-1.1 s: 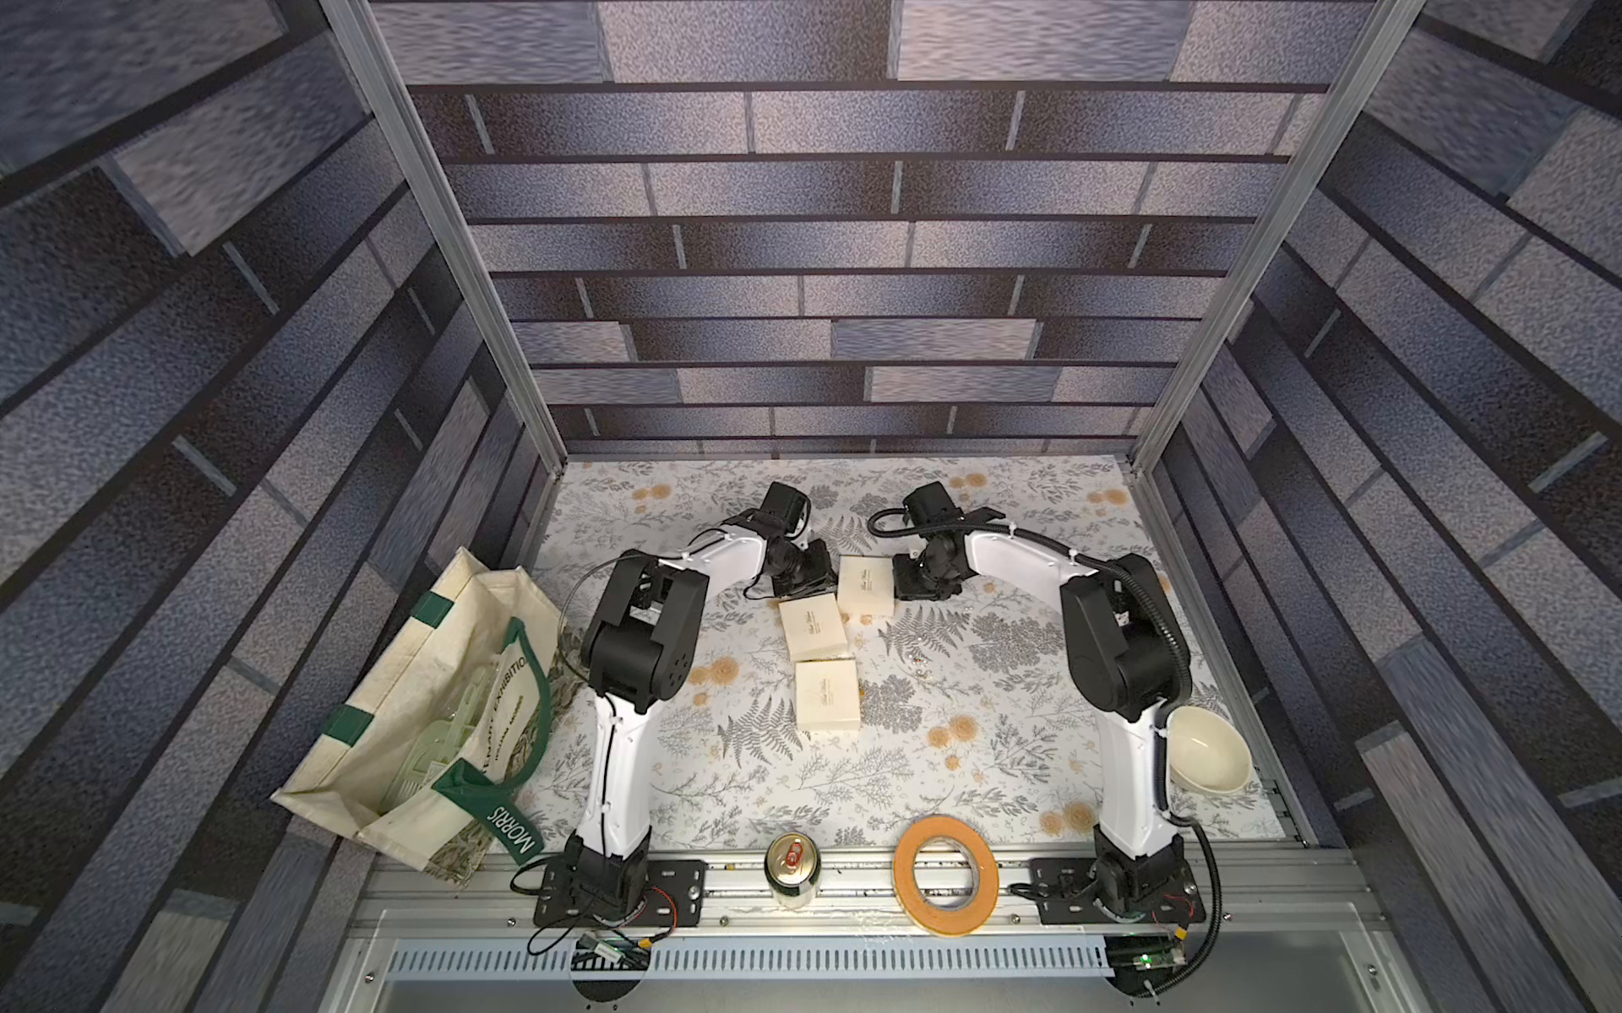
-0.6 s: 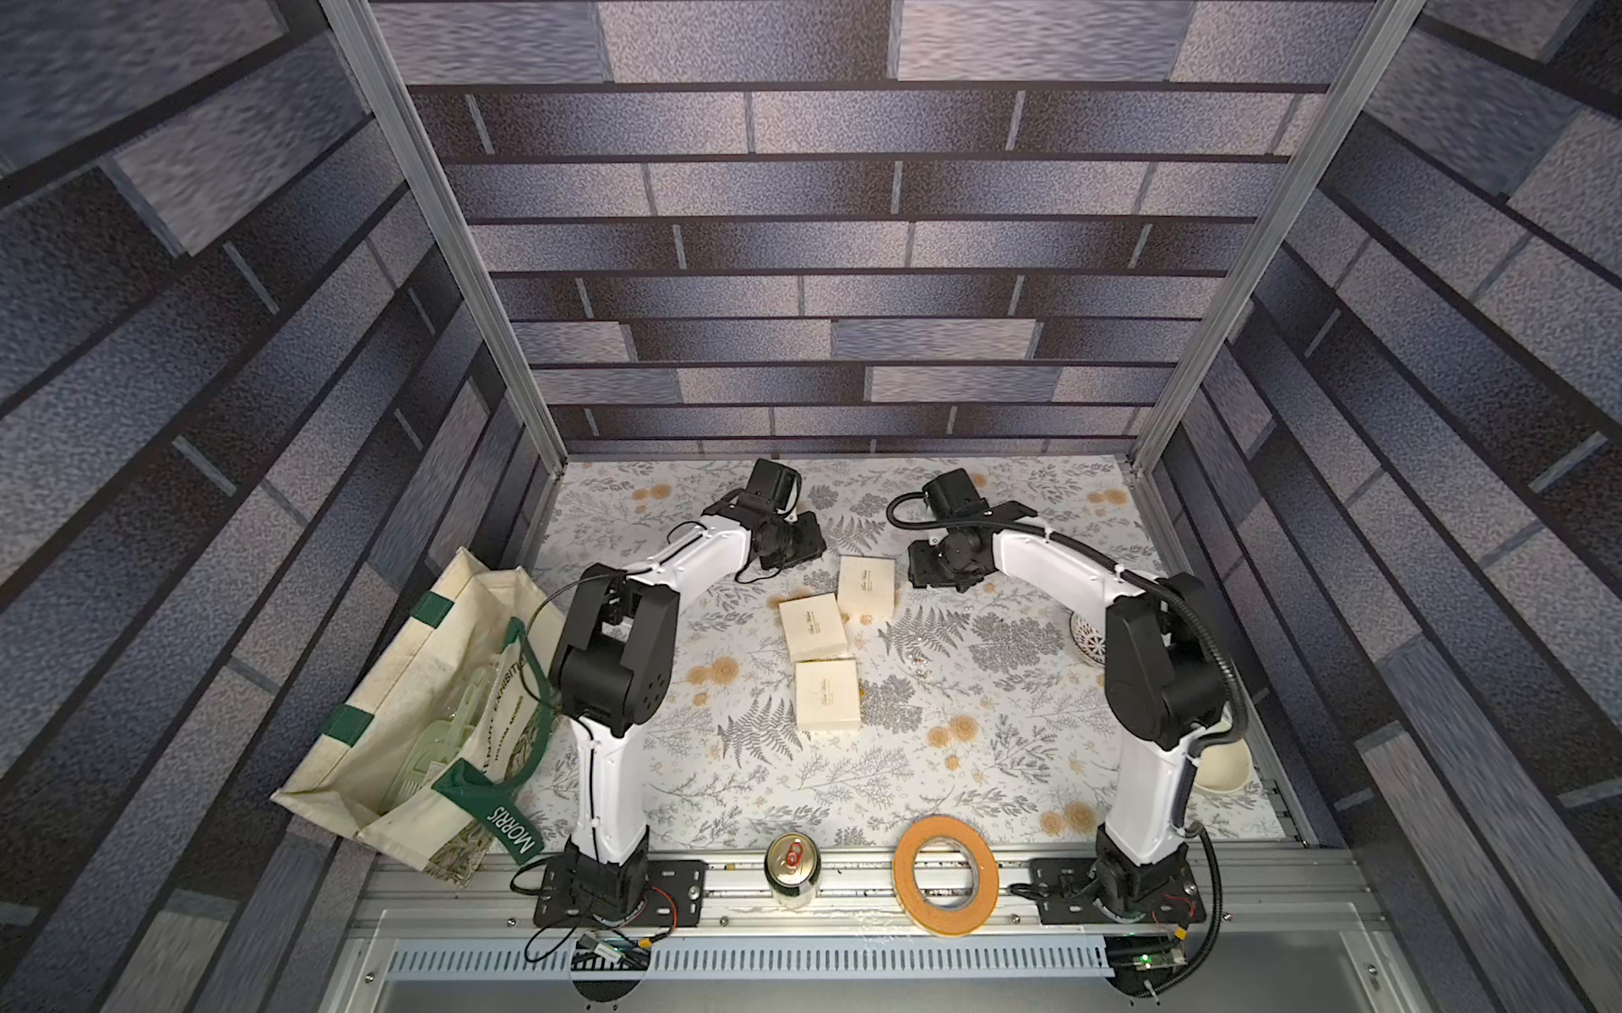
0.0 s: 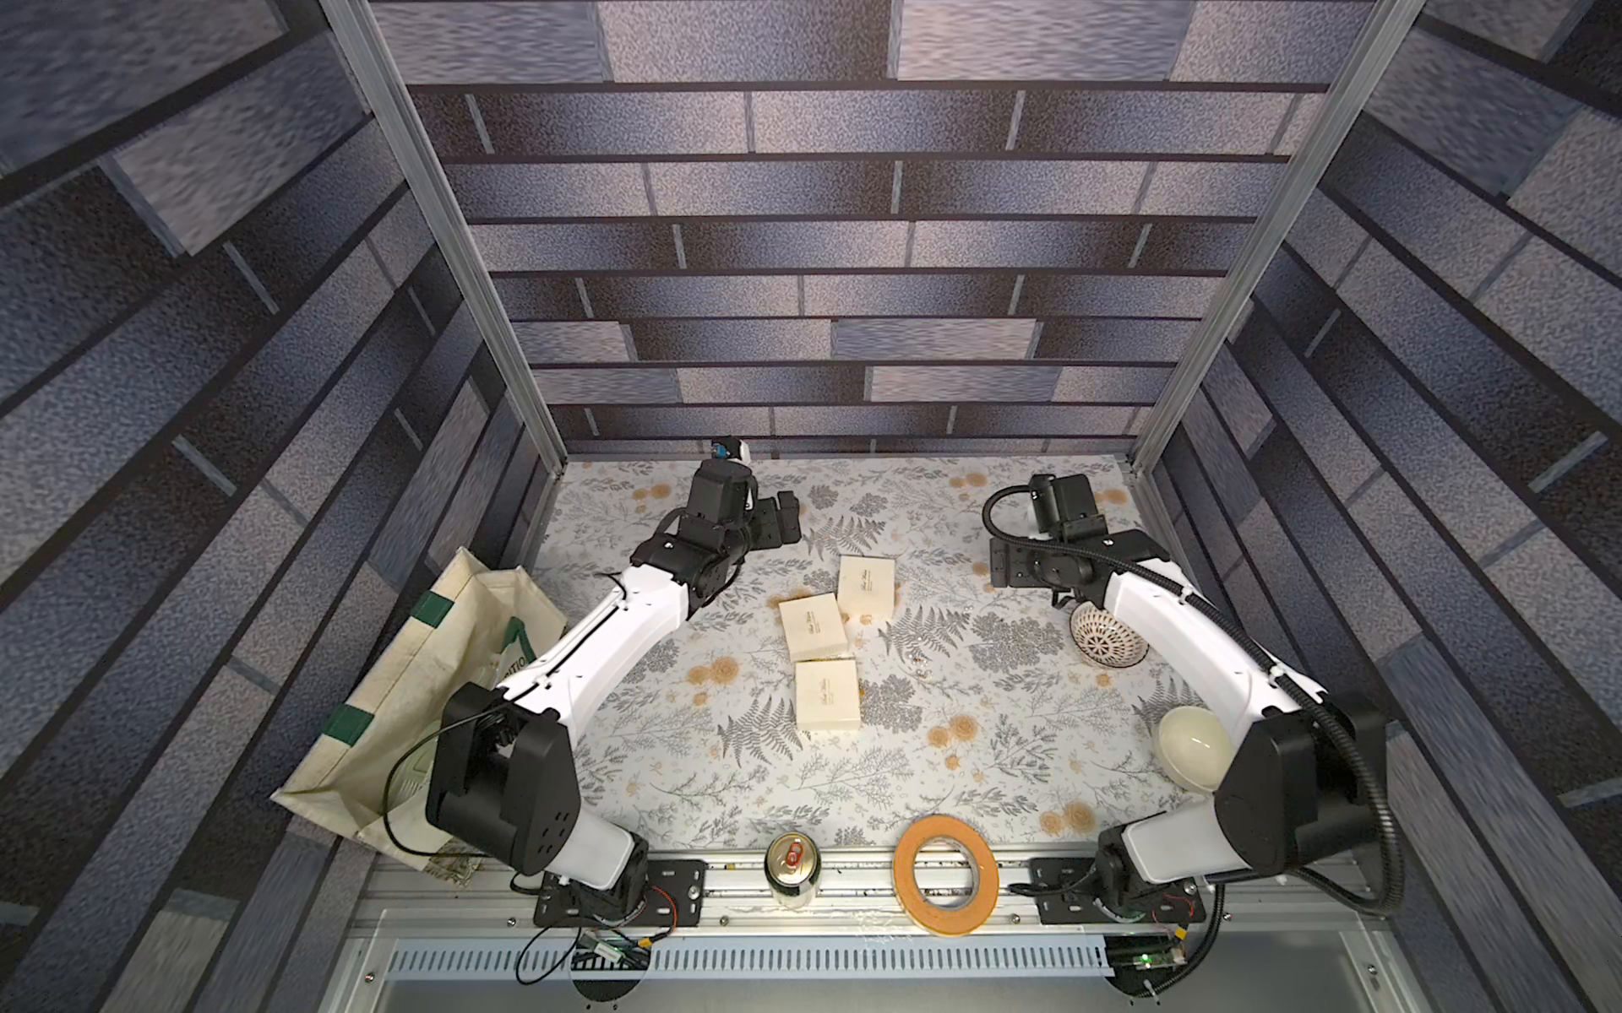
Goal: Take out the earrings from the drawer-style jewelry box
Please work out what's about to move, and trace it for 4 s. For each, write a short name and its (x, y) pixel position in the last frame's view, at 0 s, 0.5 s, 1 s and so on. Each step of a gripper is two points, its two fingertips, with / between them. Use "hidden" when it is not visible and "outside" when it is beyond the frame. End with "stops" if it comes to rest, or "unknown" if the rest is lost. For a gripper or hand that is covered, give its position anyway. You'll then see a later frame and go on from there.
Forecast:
left gripper: (798, 534)/(778, 544) (758, 575)/(738, 585) (707, 602)/(687, 615) (681, 626)/(662, 637) (677, 639)/(657, 649) (683, 635)/(664, 645) stops
right gripper: (991, 575)/(996, 585) (1029, 608)/(1034, 618) (1025, 616)/(1036, 626) stops

